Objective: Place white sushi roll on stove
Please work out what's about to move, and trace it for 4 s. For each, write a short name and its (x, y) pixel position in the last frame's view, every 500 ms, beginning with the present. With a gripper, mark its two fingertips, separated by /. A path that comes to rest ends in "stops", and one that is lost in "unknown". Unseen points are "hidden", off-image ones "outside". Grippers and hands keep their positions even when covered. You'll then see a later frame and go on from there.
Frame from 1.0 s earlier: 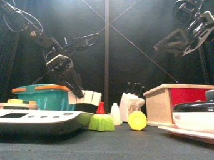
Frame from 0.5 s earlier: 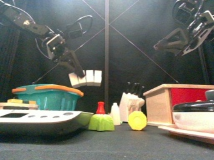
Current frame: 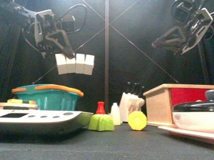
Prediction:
white sushi roll: (75, 64) (68, 75) (64, 81) (60, 84) (54, 87) (43, 93) (43, 94) (42, 97) (43, 98)
left gripper: (71, 58)/(66, 60) (65, 69)/(59, 70) (63, 76)/(53, 76) (63, 80)/(50, 79) (60, 85)/(43, 84) (53, 92)/(33, 90) (53, 93)/(33, 91) (53, 97)/(31, 95) (55, 98)/(32, 97)
right gripper: (152, 44)/(154, 47) (151, 45)/(152, 48) (150, 45)/(151, 48) (150, 44)/(151, 47) (149, 44)/(150, 47) (148, 42)/(150, 45) (148, 42)/(150, 45) (148, 43)/(149, 46) (148, 45)/(149, 47)

